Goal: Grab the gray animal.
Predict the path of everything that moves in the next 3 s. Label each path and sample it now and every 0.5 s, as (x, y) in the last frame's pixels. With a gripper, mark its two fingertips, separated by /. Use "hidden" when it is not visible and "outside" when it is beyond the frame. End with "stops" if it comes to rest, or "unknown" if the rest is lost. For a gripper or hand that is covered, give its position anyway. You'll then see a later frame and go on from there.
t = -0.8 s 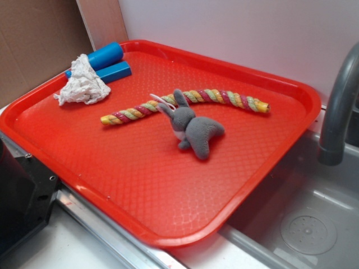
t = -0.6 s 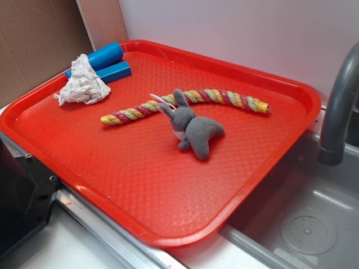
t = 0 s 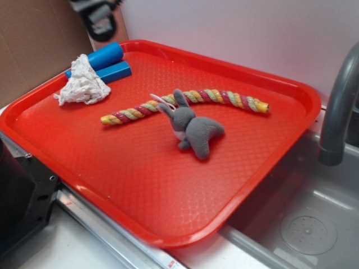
gray plush rabbit: (193, 127) (193, 127) (193, 127) (193, 128) (143, 71) hidden hidden
robot's right gripper: (89, 15)/(104, 37) (184, 55)/(172, 86) (210, 112)/(182, 142) (210, 132)/(186, 162) (167, 94)/(156, 116) outside/(65, 7) outside

